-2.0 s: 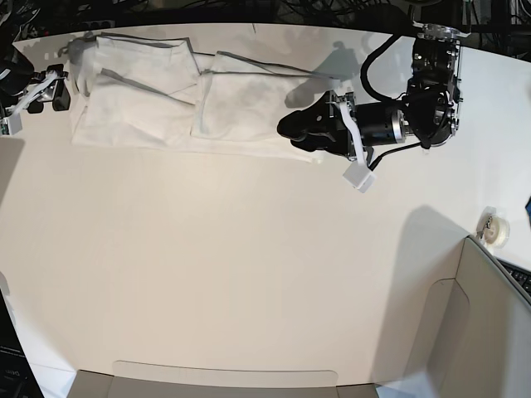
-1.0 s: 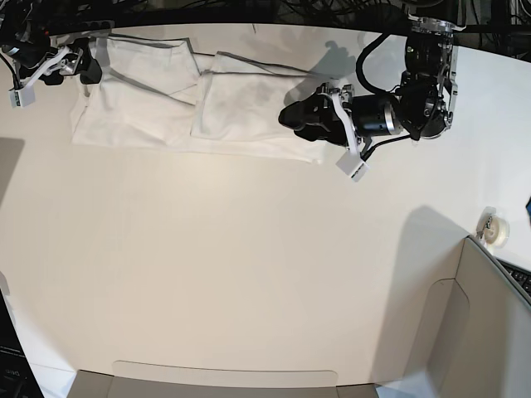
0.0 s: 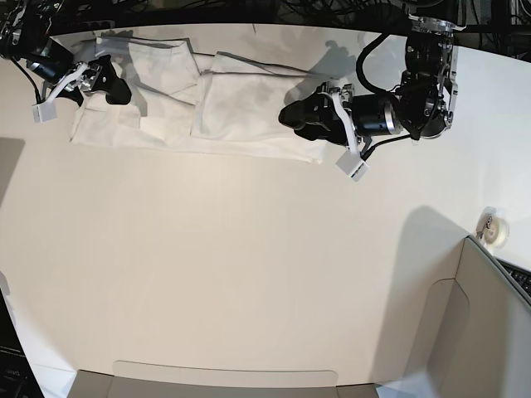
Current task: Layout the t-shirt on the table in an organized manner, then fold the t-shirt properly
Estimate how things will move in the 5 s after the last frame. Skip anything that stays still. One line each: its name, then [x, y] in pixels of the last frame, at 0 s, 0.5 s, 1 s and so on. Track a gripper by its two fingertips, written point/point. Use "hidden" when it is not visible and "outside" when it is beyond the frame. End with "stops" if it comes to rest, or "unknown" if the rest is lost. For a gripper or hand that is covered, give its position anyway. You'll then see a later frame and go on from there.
white t-shirt: [195, 103] [196, 102] [191, 103] [160, 116] [170, 131] [200, 132] [230, 133] [236, 133] [238, 133] [243, 132] [244, 130]
robot's left gripper: [297, 128]/[284, 118] [296, 127]/[285, 119] [321, 113]/[319, 111] [328, 94]/[325, 92] [327, 109]/[324, 108] [299, 89]/[296, 87] [298, 87]/[295, 85] [297, 86]/[294, 84] [297, 86]/[294, 84] [298, 86]/[295, 84] [370, 133]/[369, 133]
robot's right gripper: [132, 92]/[105, 92] [136, 91]/[115, 92] [114, 93]/[111, 93] [88, 109]/[85, 109] [106, 130]/[102, 132] [175, 126]/[172, 127] [217, 140]/[213, 141] [242, 133]/[238, 135] [274, 127]/[244, 142] [300, 130]/[272, 152] [236, 191]/[205, 208]

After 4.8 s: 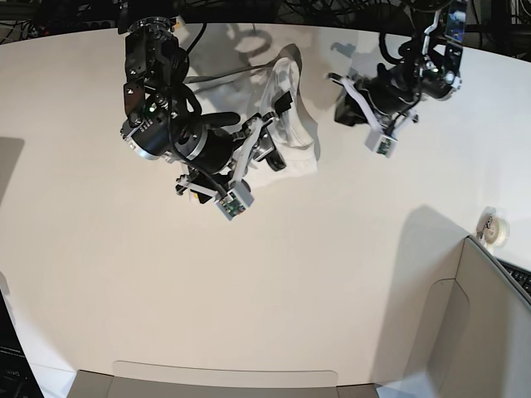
white t-shirt: [244, 130] [244, 130] [244, 130] [246, 130] [244, 131] [241, 132] [239, 133] [239, 133] [238, 133] [172, 135] [63, 137]
robot's left gripper: [337, 114]/[334, 113] [325, 121]/[324, 121] [246, 68]/[246, 68] [284, 82]/[284, 82] [295, 121]/[295, 121] [275, 151]/[275, 150] [272, 156]/[271, 156] [314, 190]/[314, 190] [379, 155]/[379, 155] [383, 136]/[383, 136] [381, 136]/[380, 136]
robot's right gripper: [281, 156]/[252, 176] [203, 226]/[203, 226] [232, 225]/[232, 225] [221, 200]/[221, 200] [204, 152]/[204, 152] [205, 116]/[205, 116] [211, 135]/[211, 135] [245, 166]/[245, 166] [245, 132]/[244, 132] [194, 126]/[194, 126] [70, 126]/[70, 126]

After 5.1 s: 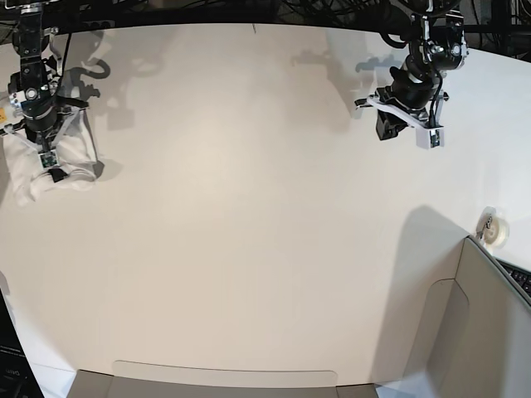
white t-shirt: [40, 137] [7, 126] [10, 112] stops
robot's left gripper: [381, 134]/[380, 134] [366, 128]/[365, 128] [365, 129]/[365, 129] [353, 122]/[353, 122] [354, 113]/[353, 113] [359, 82]/[358, 82] [388, 67]/[388, 67] [466, 33]/[466, 33] outside outside outside
robot's right gripper: [54, 126]/[54, 126] [26, 116]/[26, 116] outside [91, 123]/[91, 123] [95, 70]/[95, 70] outside outside outside [142, 16]/[142, 16] outside outside

